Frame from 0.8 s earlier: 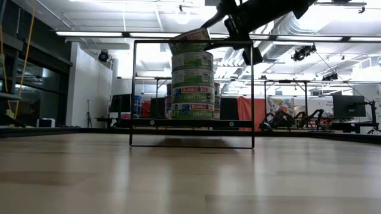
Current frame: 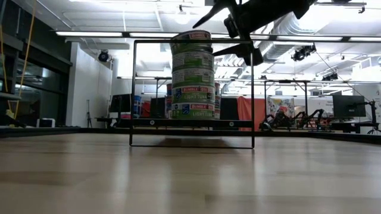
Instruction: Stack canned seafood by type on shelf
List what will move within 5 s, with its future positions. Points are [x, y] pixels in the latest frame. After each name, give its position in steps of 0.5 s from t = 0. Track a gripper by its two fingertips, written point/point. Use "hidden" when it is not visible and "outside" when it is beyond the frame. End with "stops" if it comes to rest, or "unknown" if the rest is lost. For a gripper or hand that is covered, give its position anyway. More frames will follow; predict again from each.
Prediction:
robot's left gripper: outside outside outside outside [130, 5]/[130, 5] [106, 25]/[106, 25] [104, 30]/[104, 30] stops
robot's right gripper: [194, 33]/[207, 59] [200, 28]/[213, 55] [209, 26]/[221, 52] [257, 22]/[268, 46] [264, 43]/[265, 45] [264, 27]/[264, 27] [298, 27]/[298, 27] [291, 35]/[291, 35] [288, 48]/[288, 48] [290, 89]/[290, 89] [298, 47]/[298, 47]

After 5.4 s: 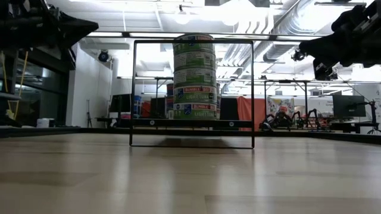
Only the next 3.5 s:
robot's left gripper: [99, 24]/[99, 24] [97, 24]/[97, 24] [94, 41]/[94, 41] stops
robot's right gripper: [299, 47]/[299, 47] [299, 51]/[299, 51] [300, 56]/[300, 56] stops

